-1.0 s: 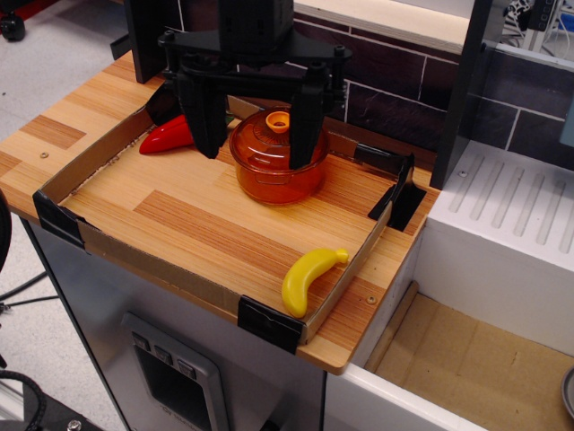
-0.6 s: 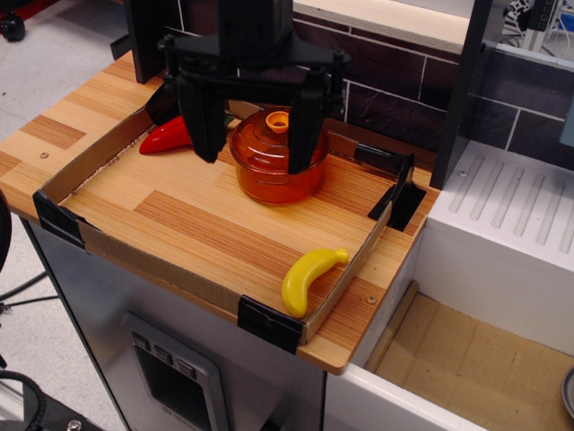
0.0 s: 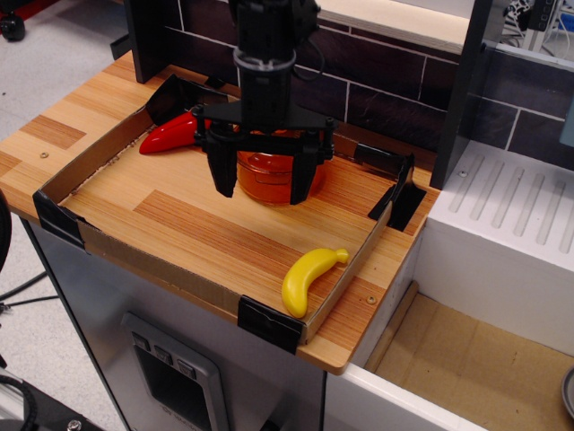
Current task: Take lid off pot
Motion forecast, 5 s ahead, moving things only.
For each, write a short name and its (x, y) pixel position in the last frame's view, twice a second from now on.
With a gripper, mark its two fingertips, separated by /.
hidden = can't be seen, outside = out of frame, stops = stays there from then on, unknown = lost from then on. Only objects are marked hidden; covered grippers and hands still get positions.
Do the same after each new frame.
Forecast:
orange transparent lid: (279, 140) (279, 140) (279, 140) (279, 140) (279, 140) (282, 141) (288, 142) (260, 141) (214, 138) (174, 176) (162, 201)
black robot gripper: (227, 195)/(297, 202) (225, 168)/(297, 167) (233, 83)/(305, 75) (249, 103)/(319, 101) (249, 121)/(318, 123) (259, 132)/(313, 135) (271, 137)/(305, 139) (239, 133)/(275, 136) (187, 127)/(222, 131) (147, 166)/(180, 173) (136, 194)/(167, 201)

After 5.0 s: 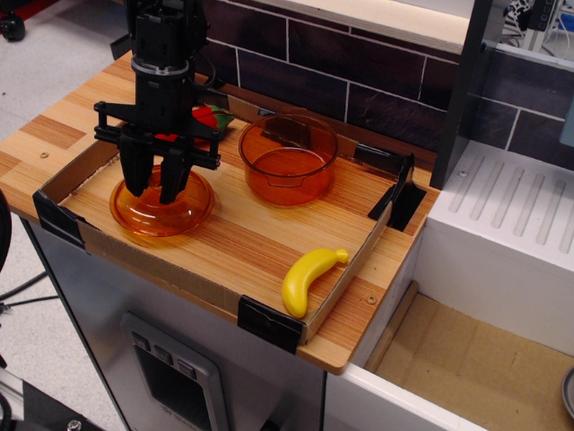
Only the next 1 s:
black robot gripper: (136, 194)/(167, 201) (121, 152)/(182, 165) (123, 116)/(193, 127)

